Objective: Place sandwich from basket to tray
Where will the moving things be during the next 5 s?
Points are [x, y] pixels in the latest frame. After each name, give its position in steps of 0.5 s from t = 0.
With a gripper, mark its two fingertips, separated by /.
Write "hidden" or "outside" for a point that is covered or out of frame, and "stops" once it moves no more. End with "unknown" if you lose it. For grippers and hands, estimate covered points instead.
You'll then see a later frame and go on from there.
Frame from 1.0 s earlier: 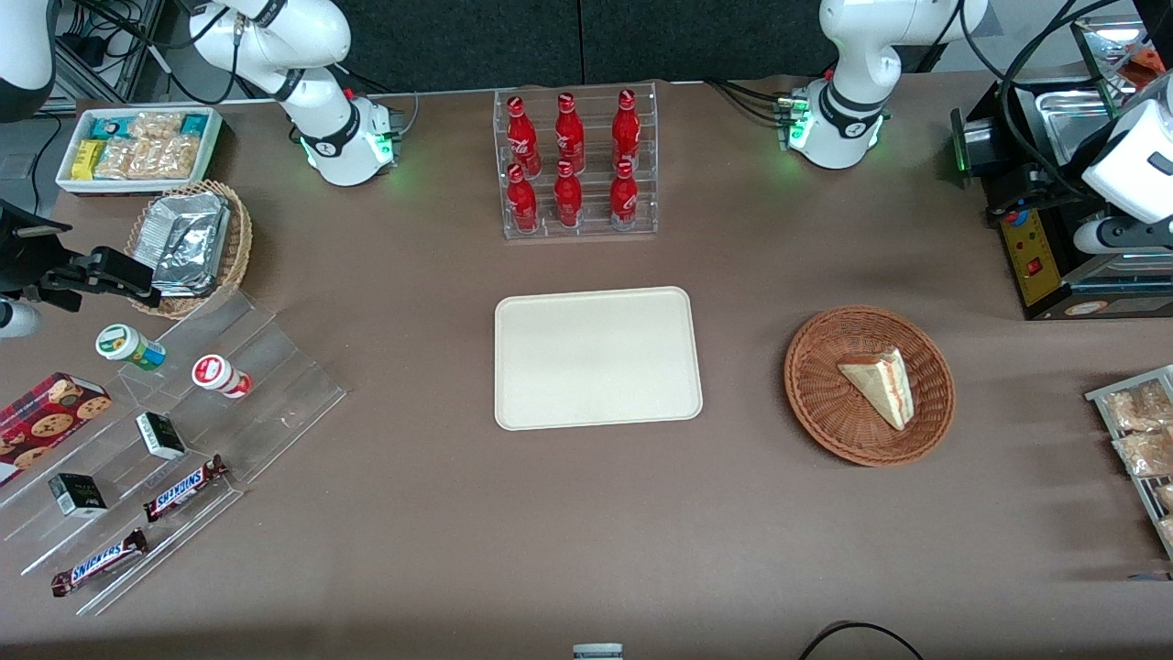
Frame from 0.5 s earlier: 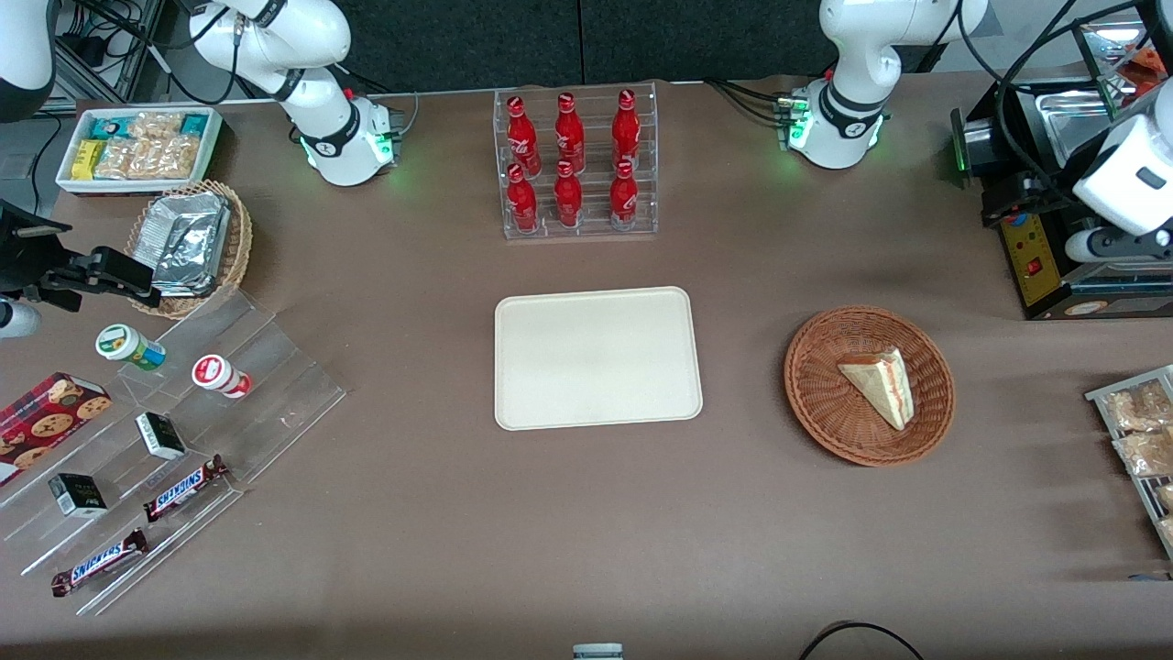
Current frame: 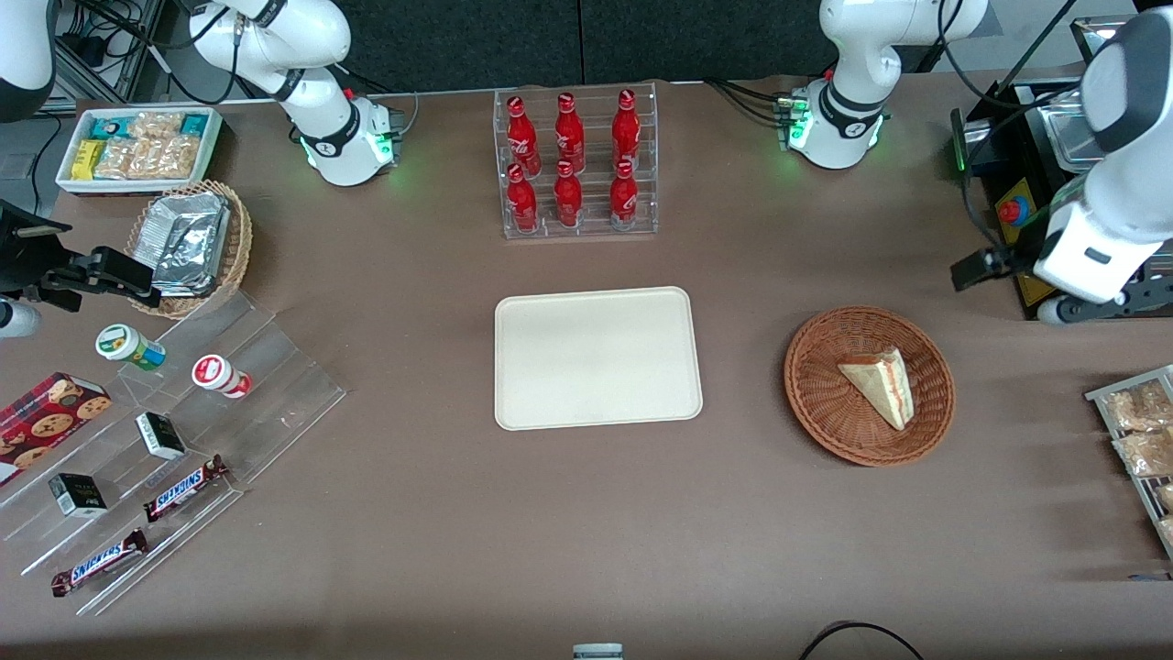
triangular sandwich: [882, 385] [882, 385] [882, 385] [882, 385] [882, 385] [882, 385] [882, 385] [882, 385] [853, 372] [815, 354] [772, 340]
gripper: [960, 284]/[1026, 268] [925, 345]/[969, 314] [897, 368]/[934, 336] [886, 380]/[922, 349] [875, 382]/[911, 352] [872, 383]/[908, 354] [869, 385]/[905, 356] [874, 380]/[891, 367] [875, 371]/[881, 366] [868, 338]/[876, 334] [759, 315]/[767, 312]

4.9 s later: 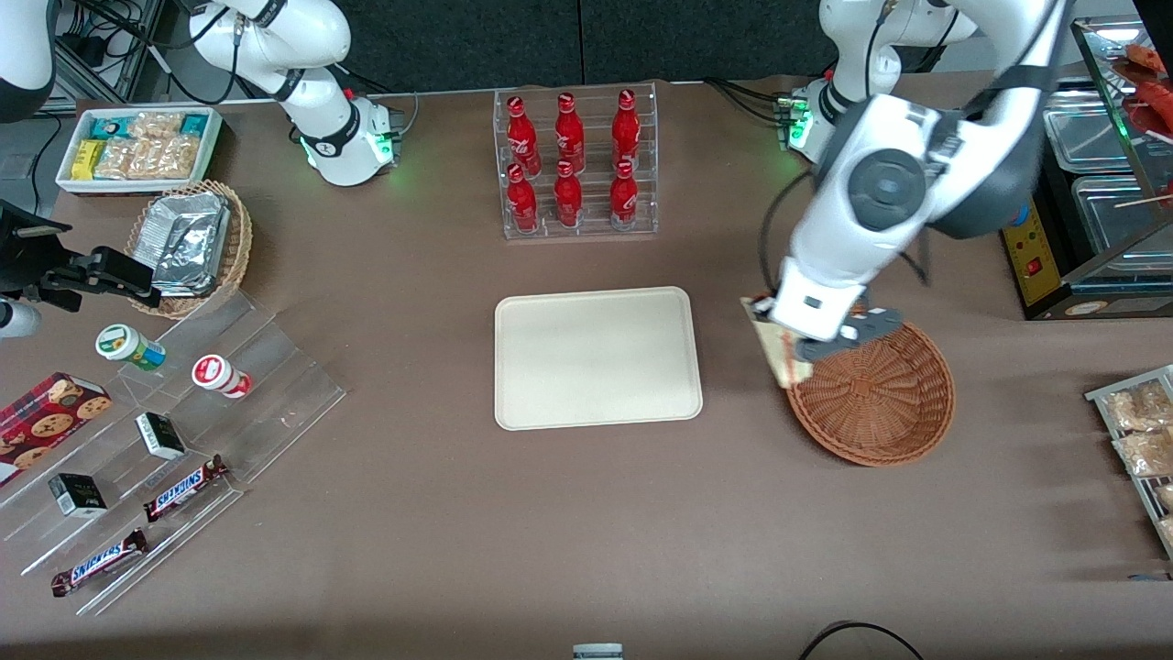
triangular sandwich: [783, 339] [717, 347] [651, 354] [608, 361] [592, 365] stops
gripper: [778, 318]/[786, 314] [689, 321]/[698, 319] [638, 325]/[647, 324] [612, 349]/[620, 349] [594, 345]/[602, 345] [590, 343]/[598, 343] [577, 342]/[606, 340] [560, 352]/[611, 346] [605, 355]/[660, 340] [719, 345]/[778, 314] [864, 326]/[932, 299]

